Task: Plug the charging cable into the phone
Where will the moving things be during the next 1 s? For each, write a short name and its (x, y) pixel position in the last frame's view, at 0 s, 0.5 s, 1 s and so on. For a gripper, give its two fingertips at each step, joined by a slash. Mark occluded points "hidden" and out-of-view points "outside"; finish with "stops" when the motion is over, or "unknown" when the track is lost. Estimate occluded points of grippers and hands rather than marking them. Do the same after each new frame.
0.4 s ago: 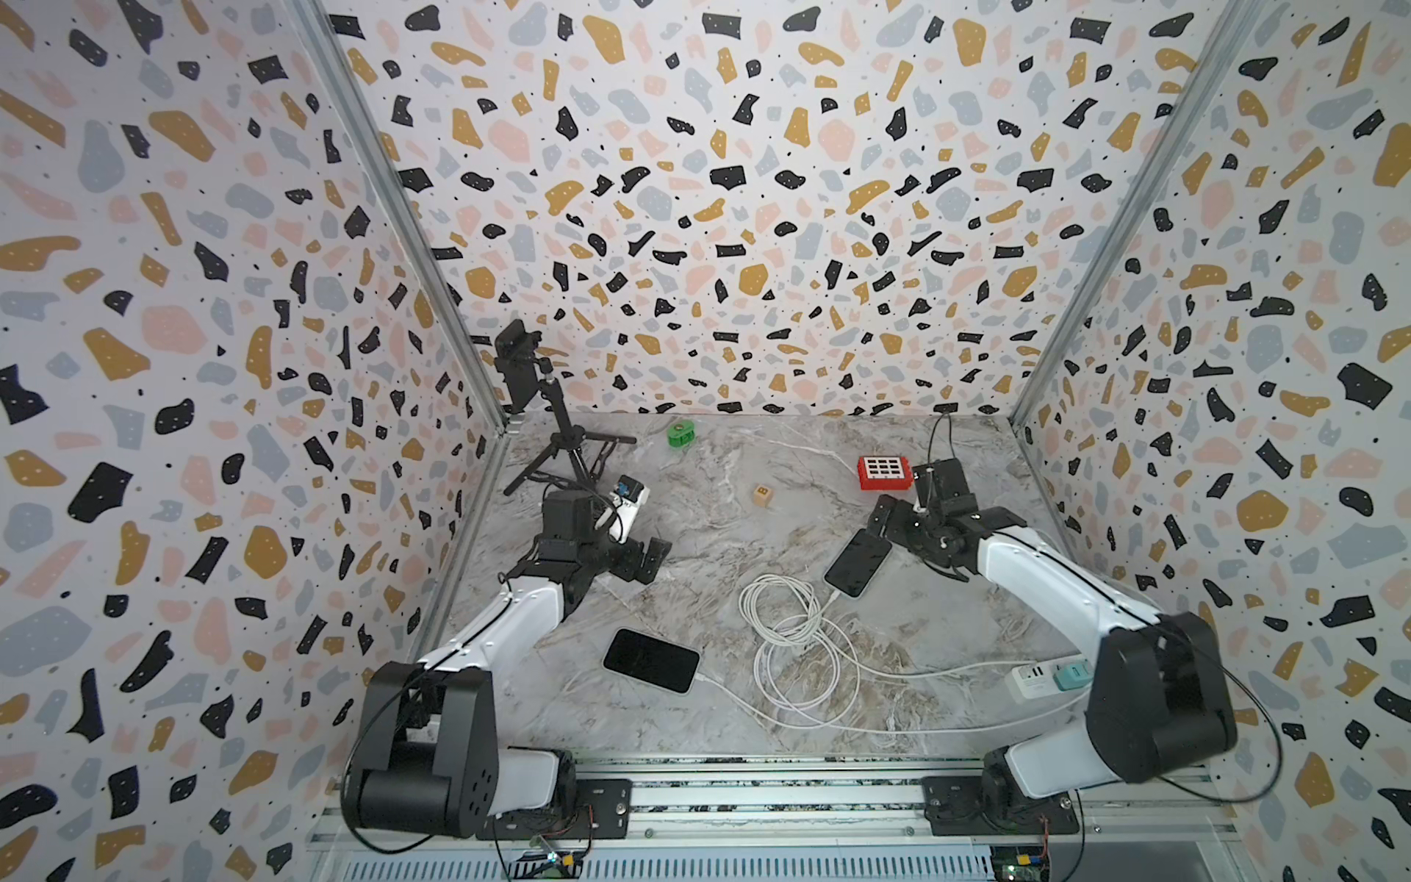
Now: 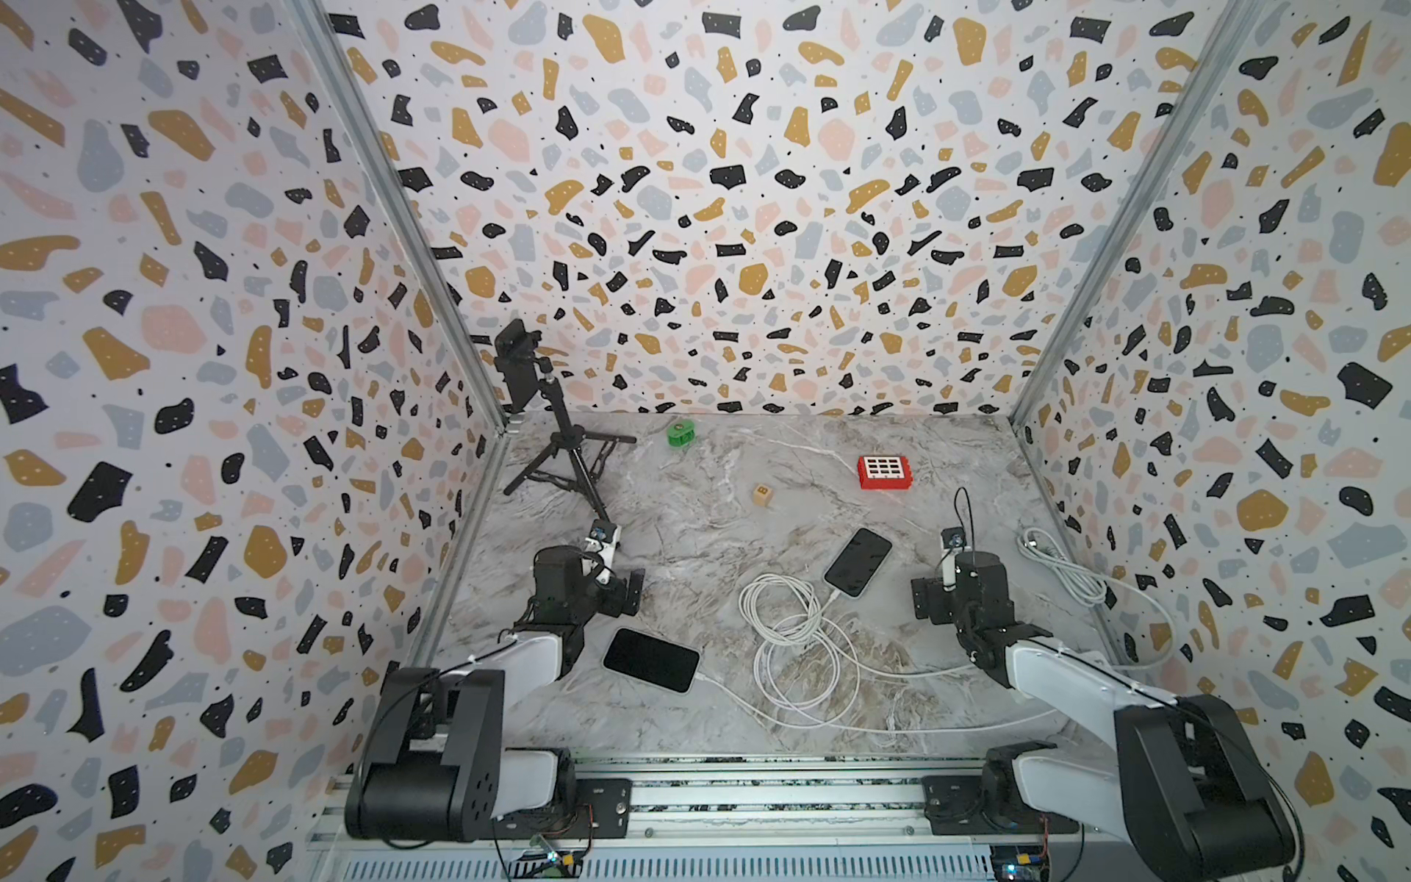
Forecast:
right gripper: (913, 580)/(917, 617) (915, 562)/(915, 597) (917, 553)/(917, 589)

